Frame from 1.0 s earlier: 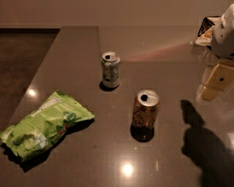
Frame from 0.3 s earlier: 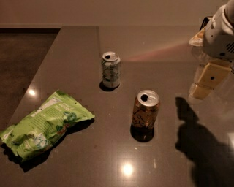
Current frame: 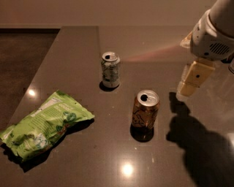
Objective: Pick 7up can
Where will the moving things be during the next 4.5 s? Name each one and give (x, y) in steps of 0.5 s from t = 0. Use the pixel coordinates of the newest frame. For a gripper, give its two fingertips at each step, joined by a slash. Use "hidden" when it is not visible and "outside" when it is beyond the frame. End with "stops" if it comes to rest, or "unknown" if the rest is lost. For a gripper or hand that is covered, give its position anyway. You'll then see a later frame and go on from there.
silver and green 7up can: (111, 70) (111, 70) (111, 70) (111, 70) (111, 70) (111, 70) (111, 70) (110, 70) (109, 72) (105, 64)
robot gripper: (181, 98)/(181, 45) (164, 92)/(166, 44) (145, 88)/(147, 43) (141, 87)/(143, 43) (131, 84)/(134, 43) (120, 82)/(125, 47) (110, 81)/(115, 50) (103, 79)/(108, 54) (102, 76)/(106, 58) (98, 68)/(102, 50)

